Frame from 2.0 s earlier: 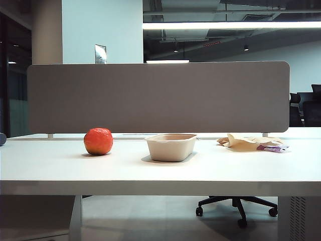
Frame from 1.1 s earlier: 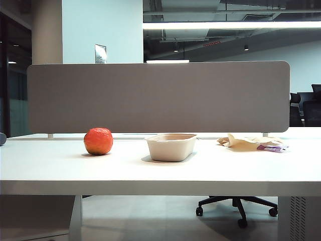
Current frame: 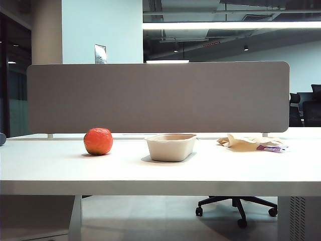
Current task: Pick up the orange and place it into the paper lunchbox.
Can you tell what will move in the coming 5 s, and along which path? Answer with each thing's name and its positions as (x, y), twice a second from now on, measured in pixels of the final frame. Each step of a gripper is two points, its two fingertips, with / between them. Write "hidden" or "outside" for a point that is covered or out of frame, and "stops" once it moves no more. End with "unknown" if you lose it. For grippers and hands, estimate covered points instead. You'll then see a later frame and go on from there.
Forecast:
robot's left gripper: outside outside outside (23, 10)/(25, 9) (43, 54)/(75, 48) (85, 123)/(111, 121) (87, 130)/(112, 128) (88, 137)/(113, 136) (87, 138)/(112, 137) (90, 138)/(108, 137) (91, 137)/(109, 136)

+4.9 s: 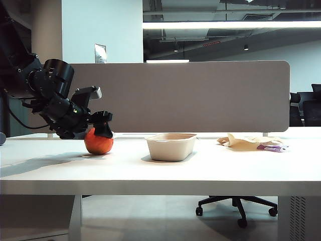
red-orange round fruit: (99, 141) (101, 126) (116, 102) (156, 92) (166, 109) (170, 119) (168, 130) (167, 133) (167, 134) (168, 139) (169, 142)
robot's left gripper: (91, 138)/(109, 137) (93, 123)/(110, 122) (110, 96)/(127, 93) (150, 89)/(167, 84) (160, 109)/(177, 106) (164, 116)/(182, 113) (161, 129)/(179, 128) (161, 129)/(179, 128) (160, 130)/(181, 129) (158, 131)/(184, 129) (146, 87)/(146, 87)
robot's right gripper: outside outside outside outside outside outside outside outside (251, 1)/(251, 1) stops

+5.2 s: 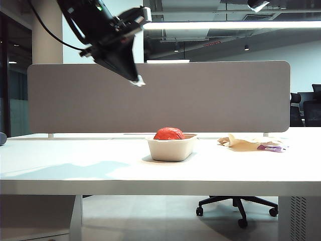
robot's left gripper: (131, 81)/(132, 81) (98, 60)/(99, 60) (74, 63)/(76, 63) (64, 65)/(65, 65) (53, 69)/(54, 69) outside outside outside outside outside outside
robot's right gripper: (253, 2)/(253, 2) outside outside outside outside stops

